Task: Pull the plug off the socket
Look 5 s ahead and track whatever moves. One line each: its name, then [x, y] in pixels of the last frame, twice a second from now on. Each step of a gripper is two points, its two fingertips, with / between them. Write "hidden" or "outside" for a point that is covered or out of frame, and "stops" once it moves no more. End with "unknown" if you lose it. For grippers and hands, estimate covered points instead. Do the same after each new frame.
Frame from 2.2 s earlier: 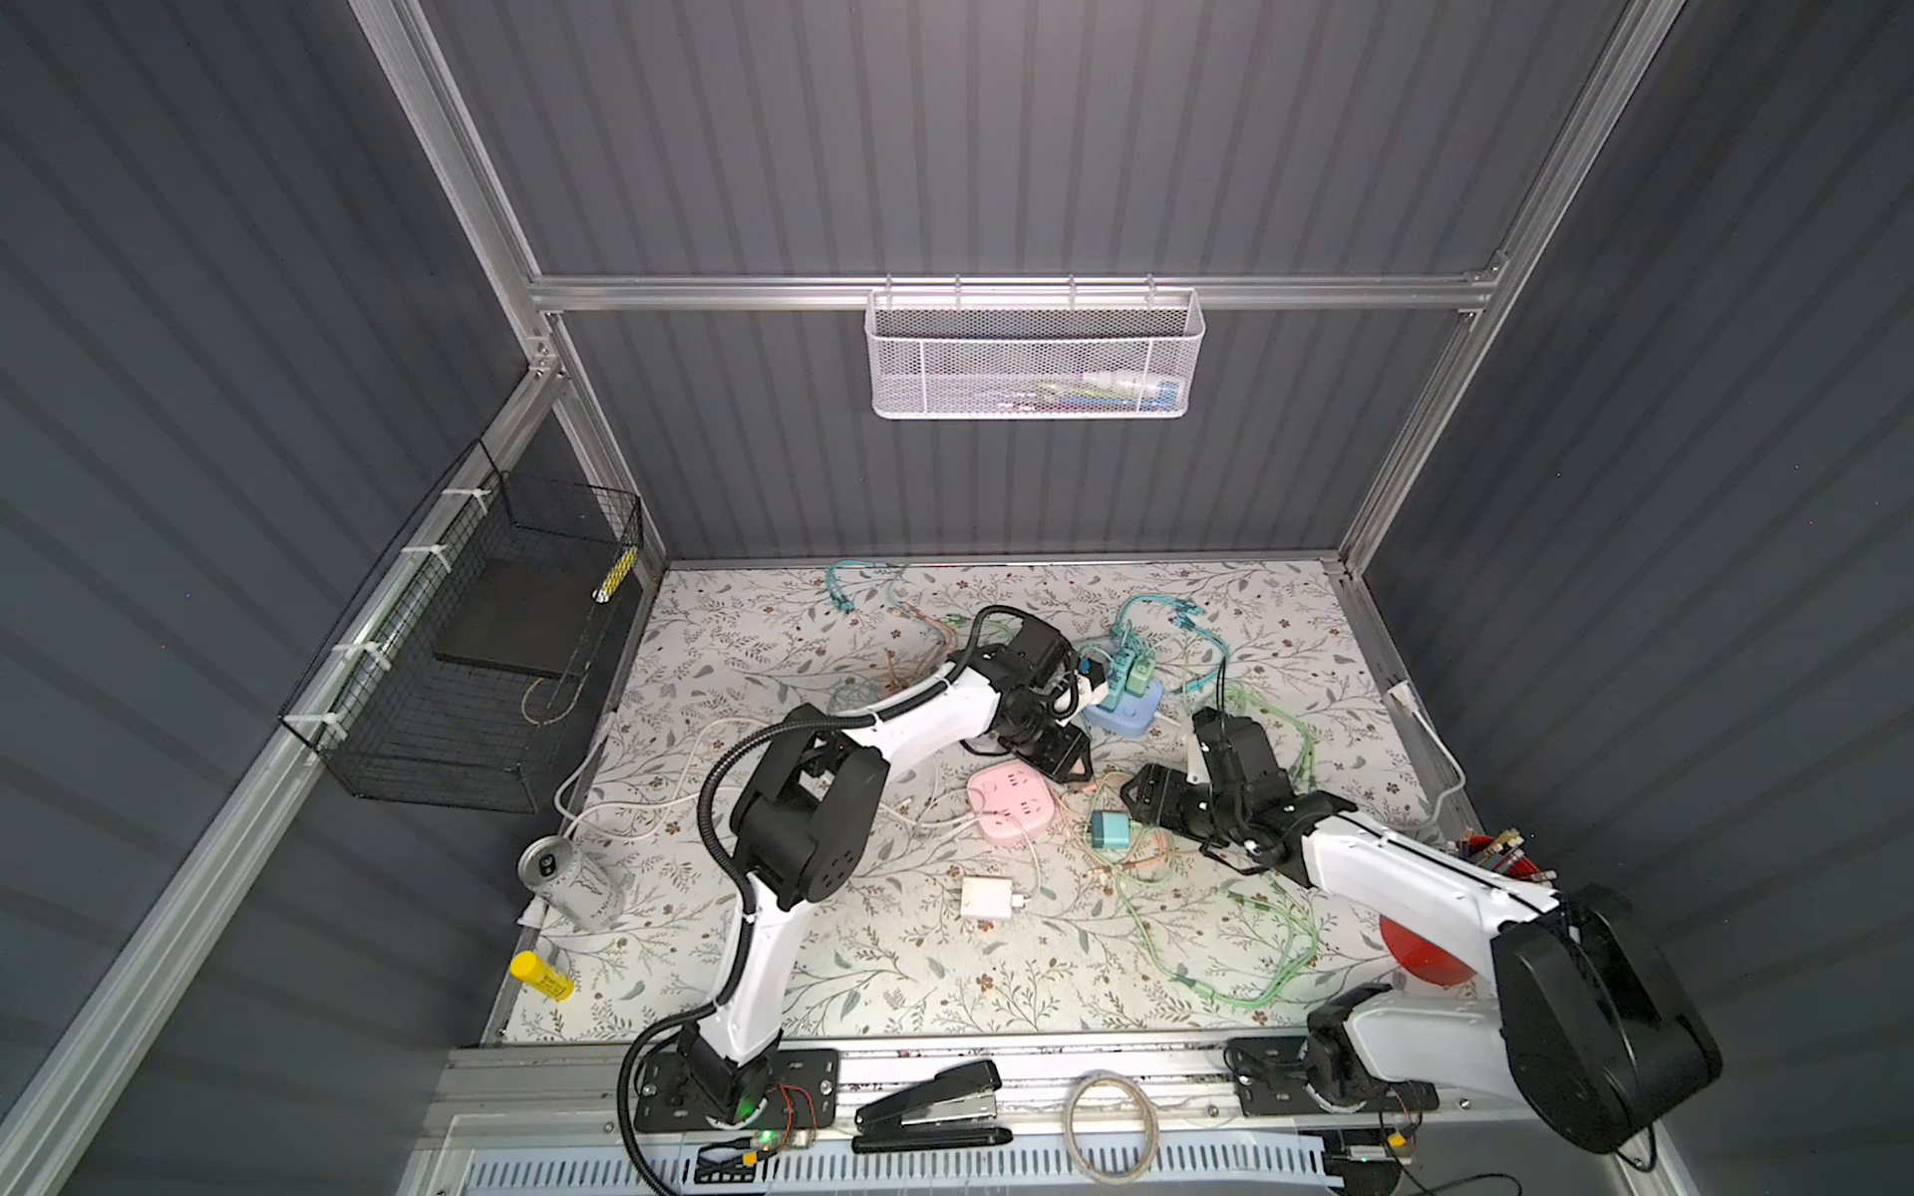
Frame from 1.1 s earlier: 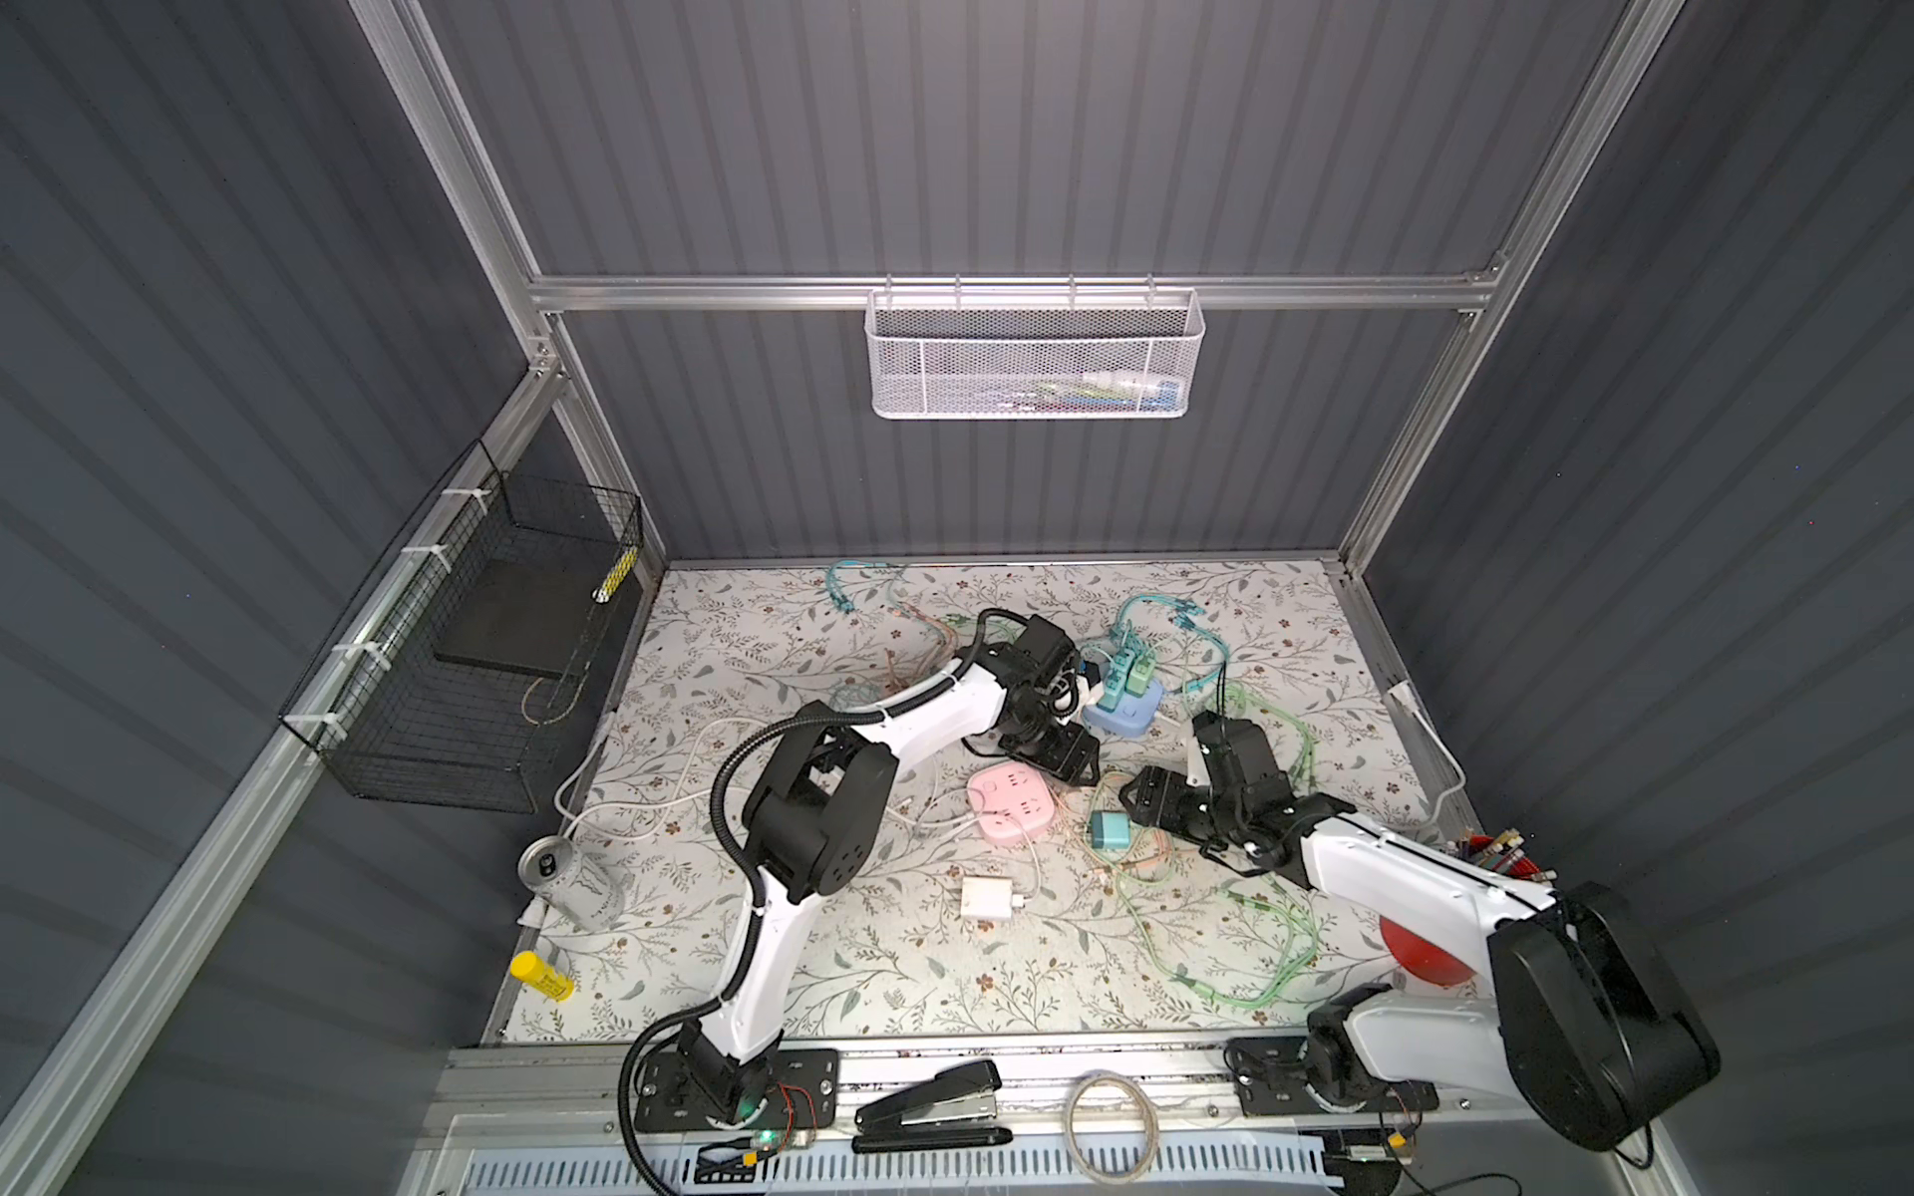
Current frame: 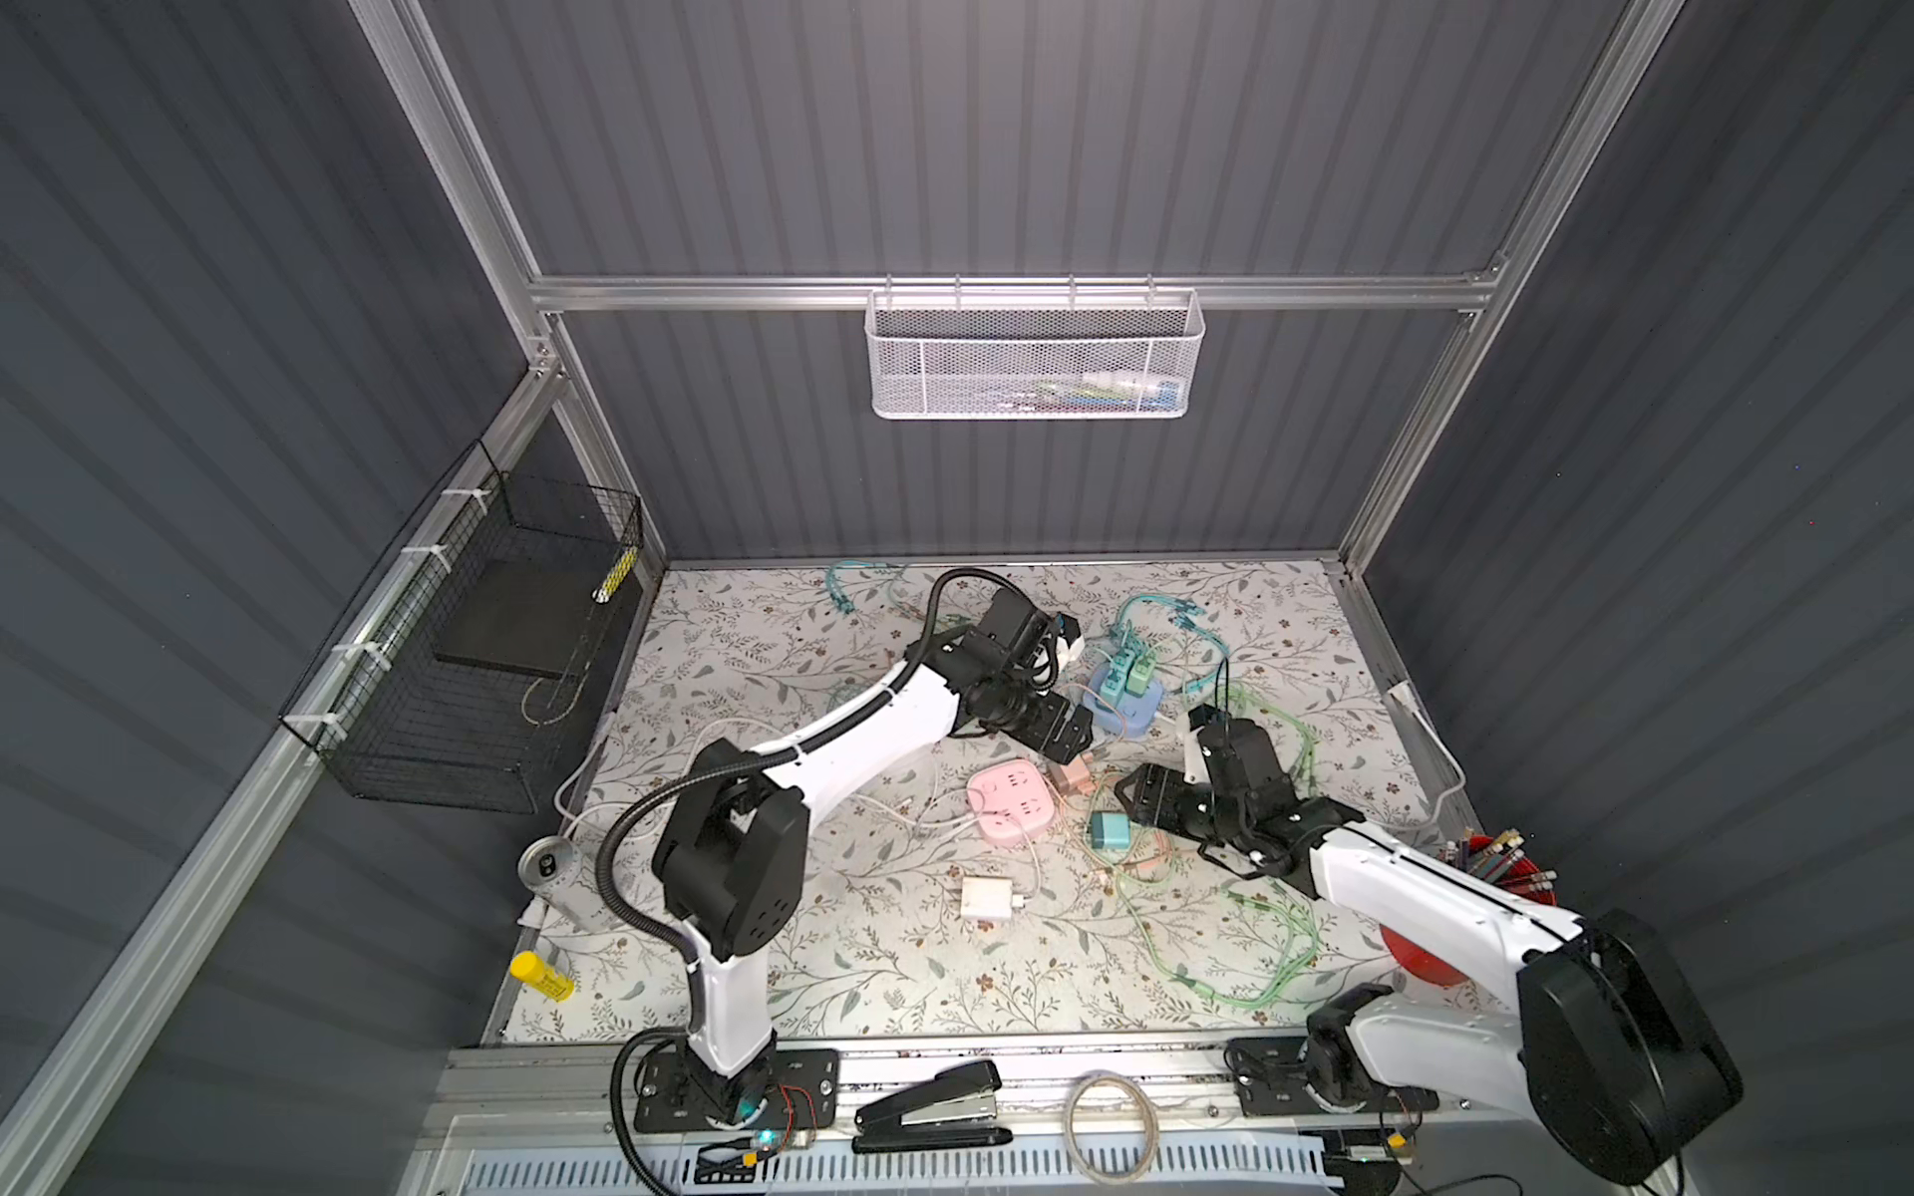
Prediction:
white power socket: hidden hidden [900, 739] [900, 739] [900, 739] [900, 738] [900, 736] [908, 728] [919, 720] [930, 715] [933, 712]
teal plug with teal cable: hidden hidden hidden [888, 727] [888, 729] [889, 728] [891, 725] [901, 716] [913, 708] [924, 703] [929, 700]
teal plug with green cable: hidden hidden hidden [909, 724] [909, 724] [909, 722] [909, 719] [917, 712] [928, 704] [939, 697] [944, 694]
left gripper: [1068, 762]/[1088, 742] [993, 768]/[1009, 739] [919, 774]/[929, 736] [891, 782]/[900, 746] [878, 776]/[884, 740] [875, 767]/[884, 734] [878, 764]/[887, 731] [889, 752]/[900, 720] [900, 744]/[915, 711] [909, 739]/[927, 706] [917, 746]/[938, 713]
right gripper: [1119, 798]/[1133, 774] [1051, 776]/[1055, 748] [984, 753]/[977, 721] [939, 750]/[927, 720] [925, 750]/[916, 726] [923, 749]/[918, 725] [919, 746]/[918, 719] [930, 729]/[928, 704] [936, 725]/[935, 701] stops

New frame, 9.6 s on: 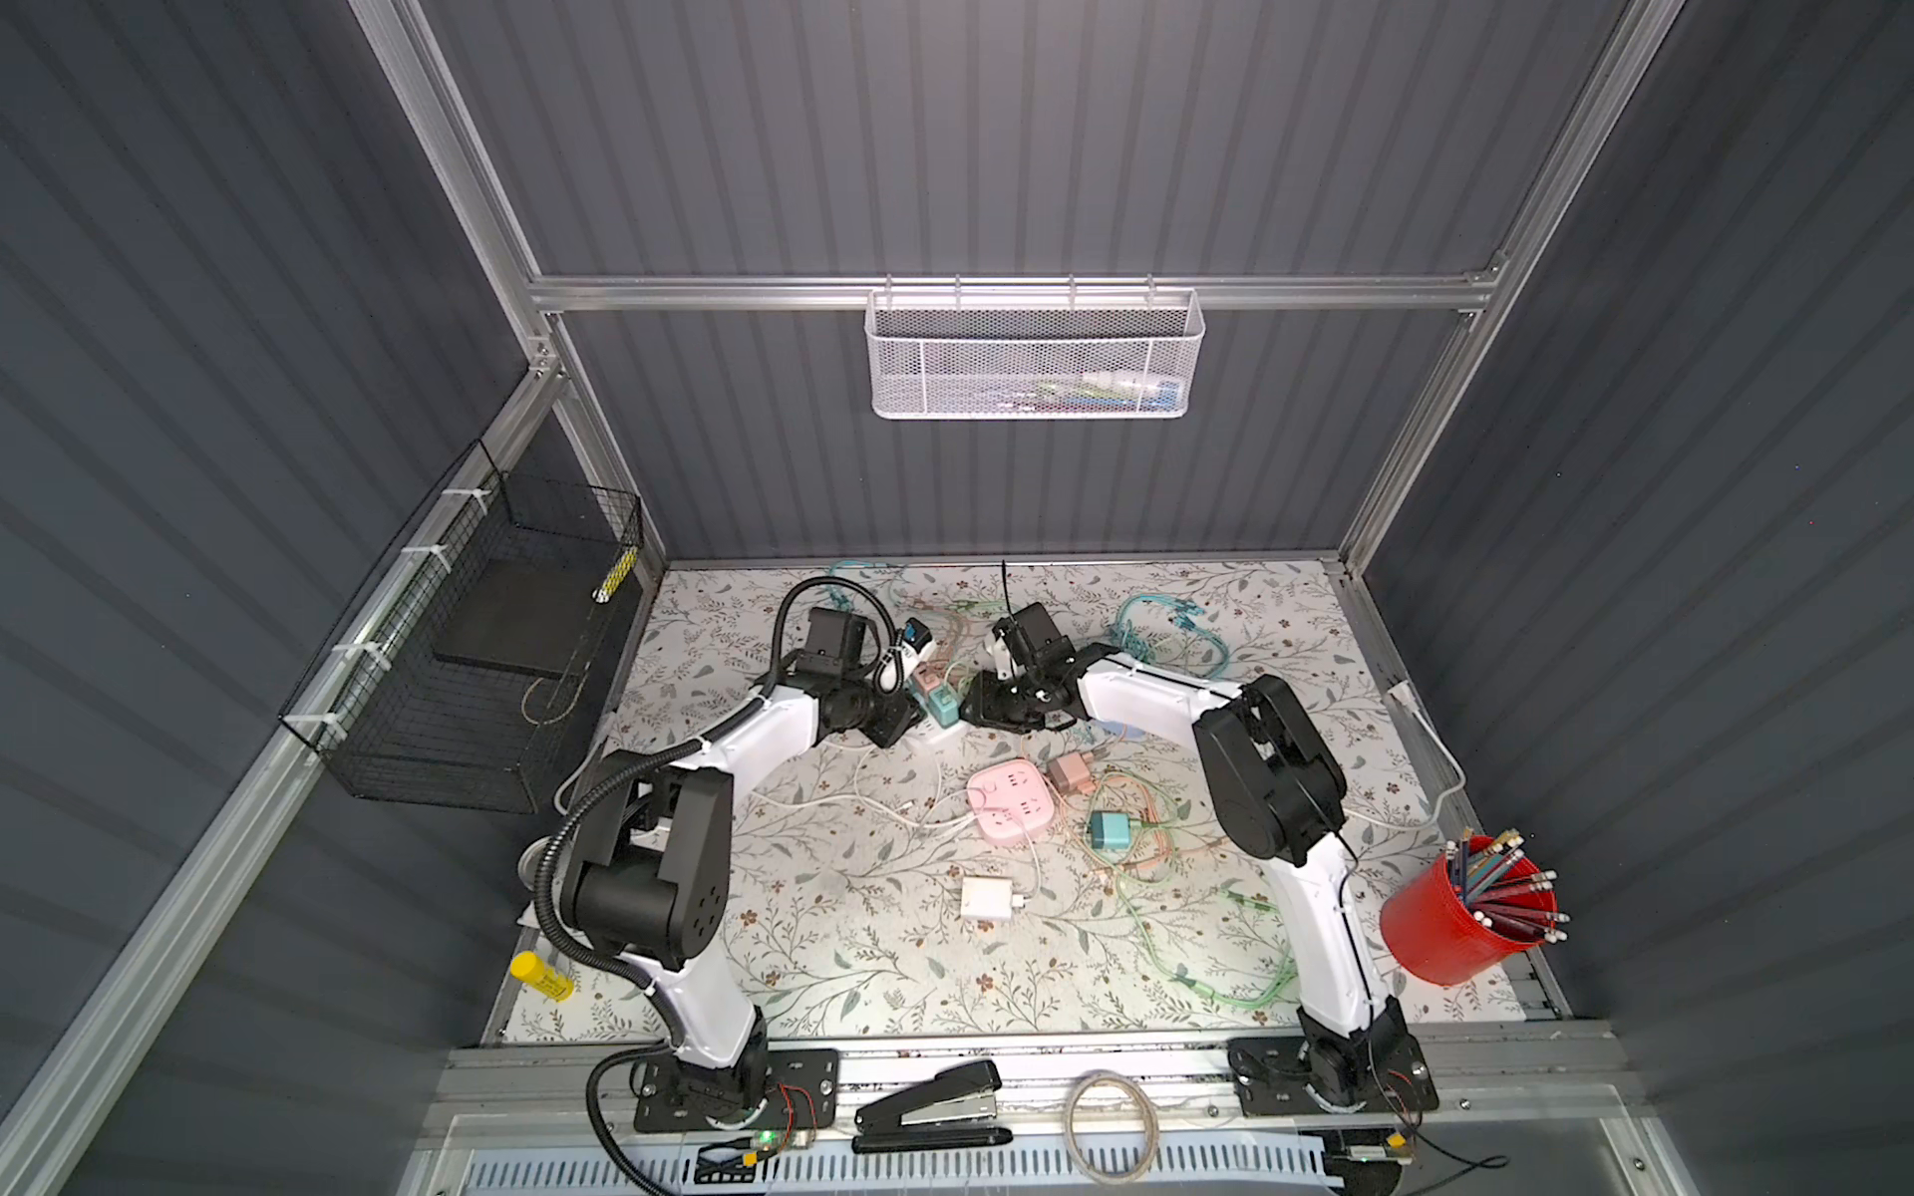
teal plug with teal cable: [912, 709] [887, 706] [867, 709] [867, 715] [867, 718] [868, 724] [873, 724] [873, 724] [873, 724] [868, 724] hidden
left gripper: [906, 730]/[921, 709] [881, 724]/[896, 703] [862, 724]/[876, 706] [867, 726]/[876, 705] [867, 723]/[876, 702] [867, 720]/[879, 693] [870, 718]/[878, 687] [883, 718]/[885, 686] [896, 720]/[896, 690] [902, 715]/[902, 686] [911, 722]/[913, 690]
right gripper: [963, 724]/[966, 700] [966, 730]/[966, 706] [969, 735]/[969, 708] [969, 727]/[969, 700] [969, 733]/[969, 703] [972, 735]/[969, 705] [970, 736]/[966, 705] [963, 744]/[954, 710] [953, 742]/[941, 706] stops

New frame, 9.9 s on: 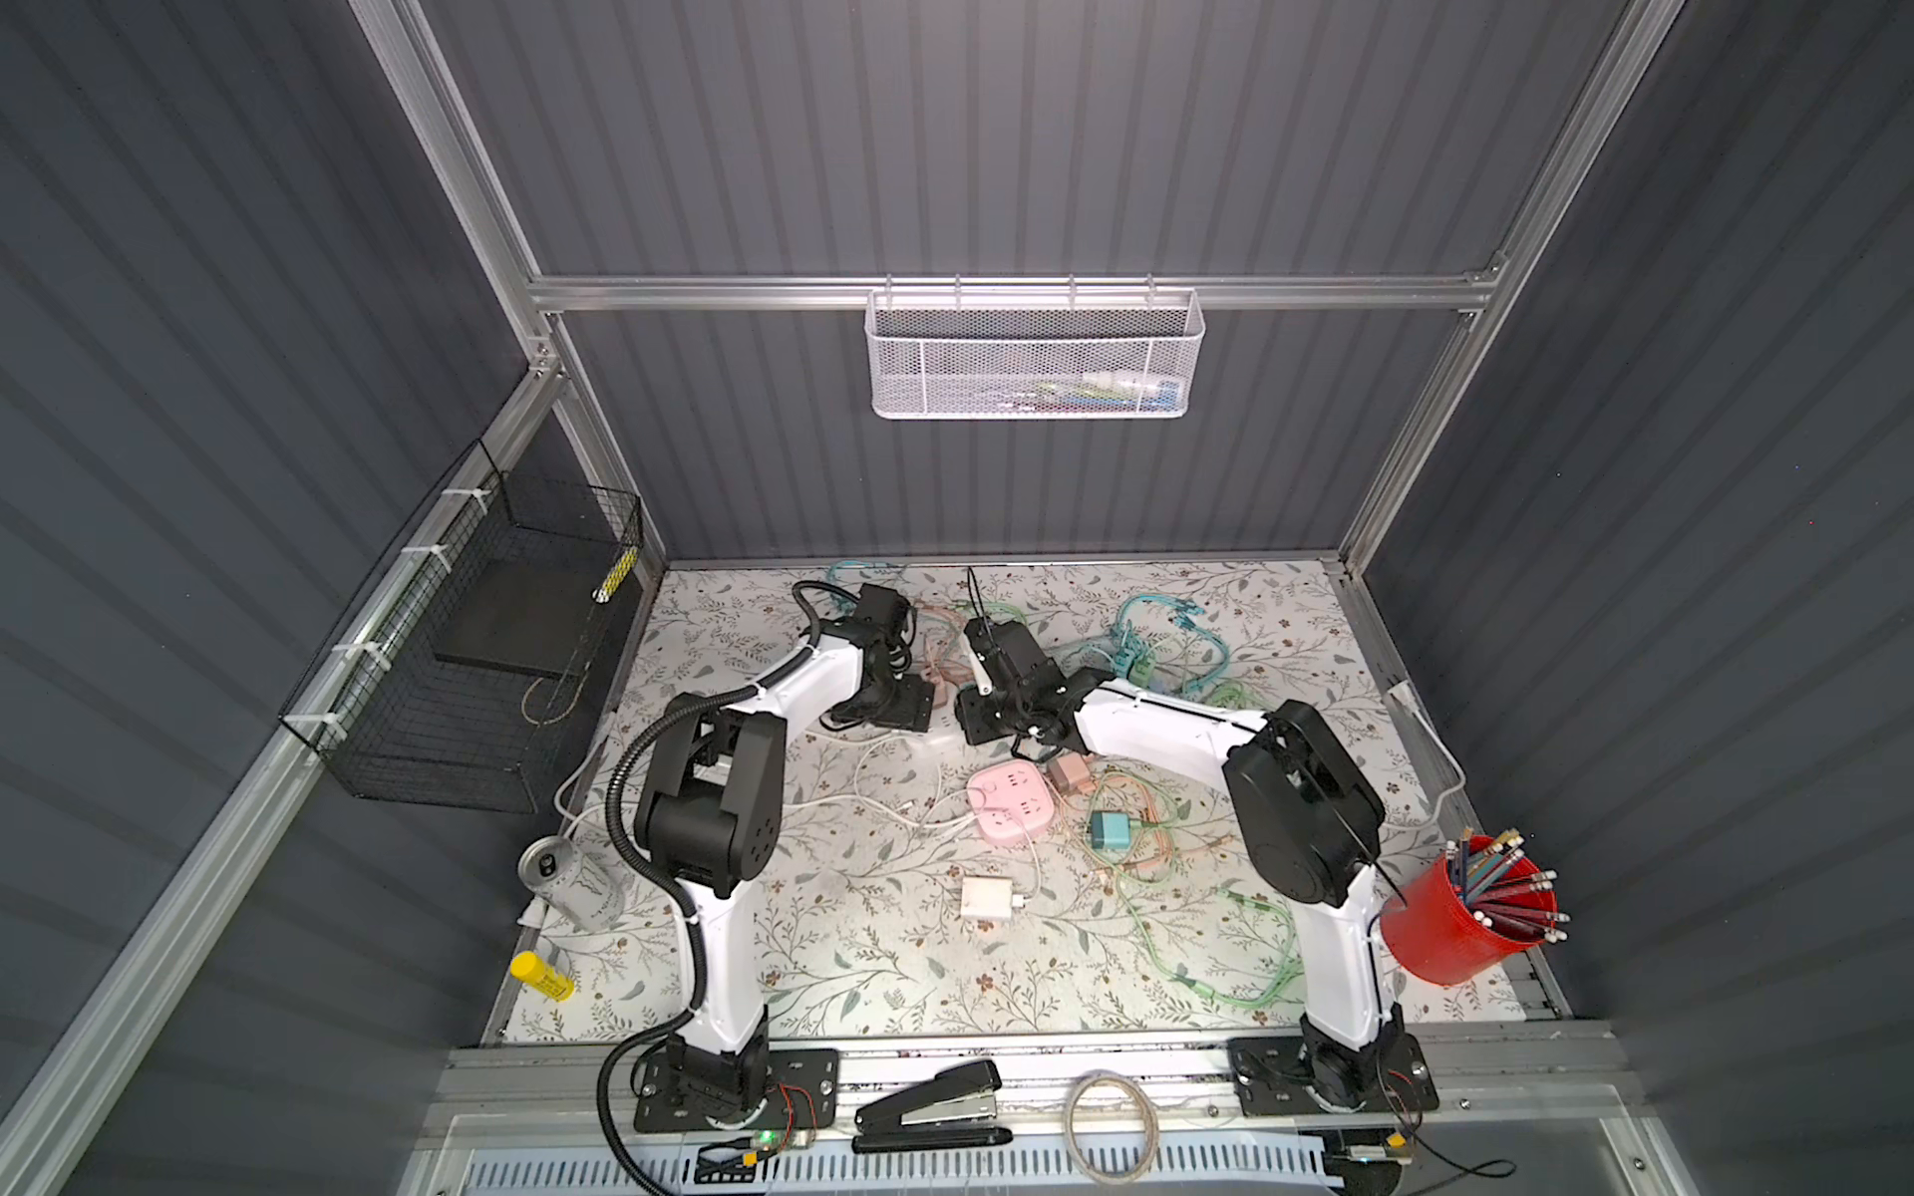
right gripper: [969, 742]/[957, 715] [991, 733]/[982, 709] [987, 745]/[978, 721] [987, 747]/[978, 723] [985, 745]/[978, 719] [986, 742]/[980, 711] [989, 722]/[983, 689] [992, 718]/[986, 685] [975, 718]/[969, 688] [942, 703]/[942, 676] [950, 714]/[948, 687]

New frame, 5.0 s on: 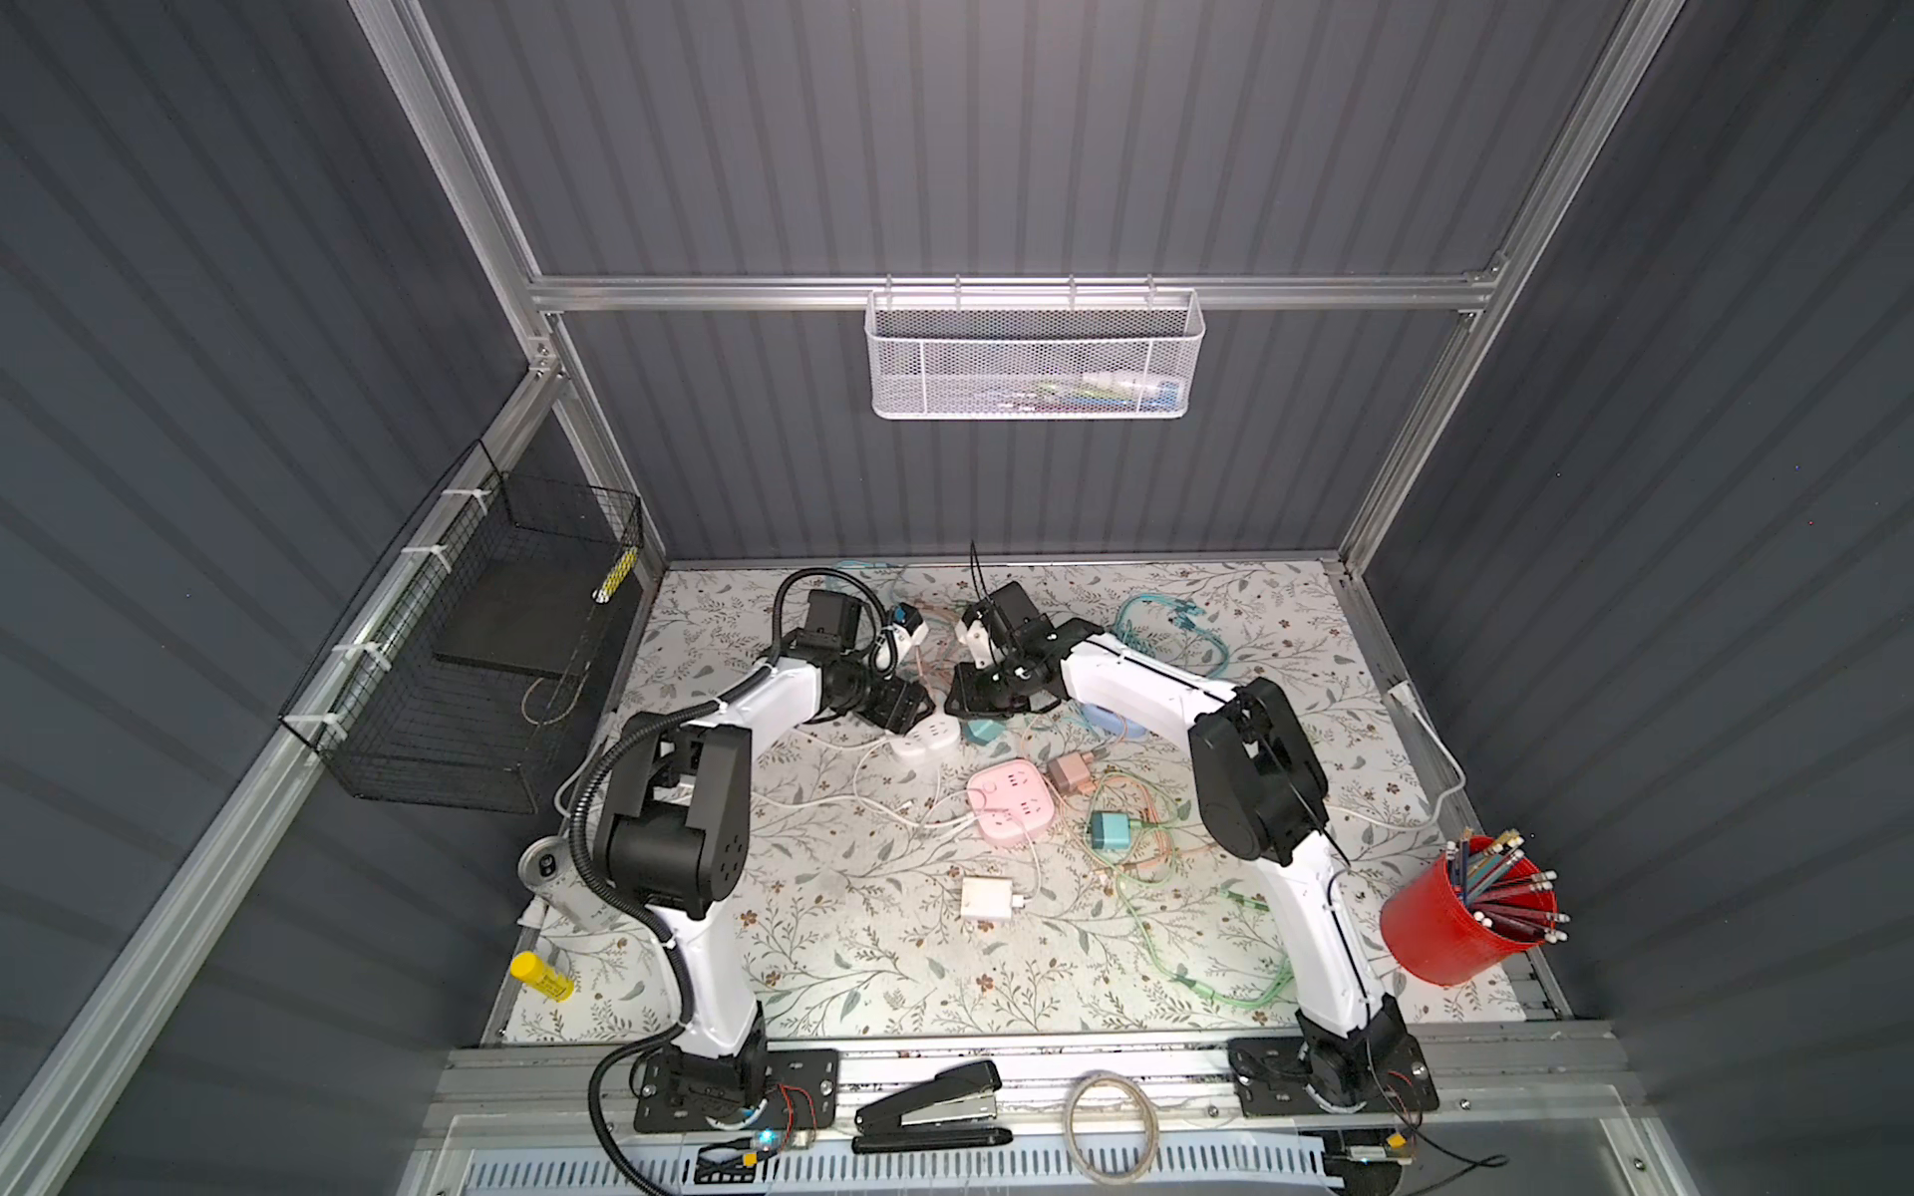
left gripper: [909, 733]/[933, 706] [912, 727]/[936, 703] [912, 727]/[936, 703] [914, 725]/[936, 703] [915, 724]/[939, 703] [918, 722]/[941, 701] [920, 721]/[941, 700] [919, 721]/[940, 700] [921, 723]/[941, 702] [924, 713]/[944, 692] [927, 697]/[948, 676]

